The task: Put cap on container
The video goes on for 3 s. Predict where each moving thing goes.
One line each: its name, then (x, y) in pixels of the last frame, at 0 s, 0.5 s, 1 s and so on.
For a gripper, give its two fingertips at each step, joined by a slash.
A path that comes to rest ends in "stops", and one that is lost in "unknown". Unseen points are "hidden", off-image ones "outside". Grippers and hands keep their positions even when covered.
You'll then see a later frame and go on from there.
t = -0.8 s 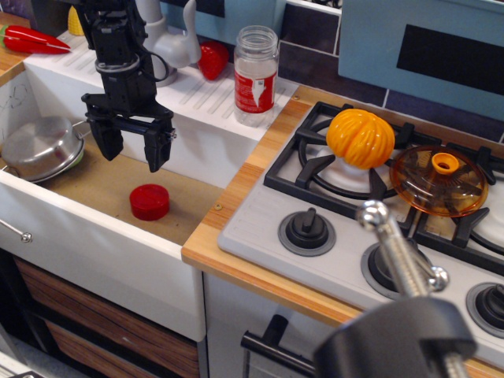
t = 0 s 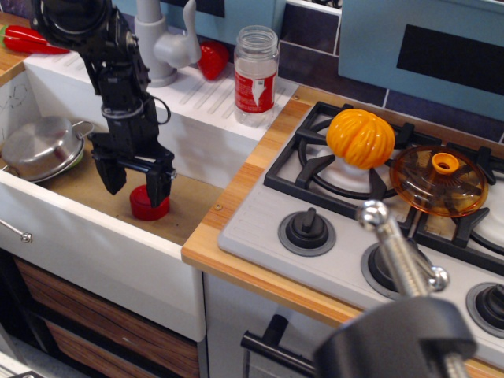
red cap: (150, 202) (150, 202) (150, 202) (153, 202) (165, 143) (175, 50) (218, 26)
black gripper: (113, 194)/(156, 206) (116, 201)/(157, 214) (125, 202)/(166, 214) (132, 202)/(171, 214) (140, 146)/(185, 151) (146, 59)/(200, 51) (188, 37)/(243, 25)

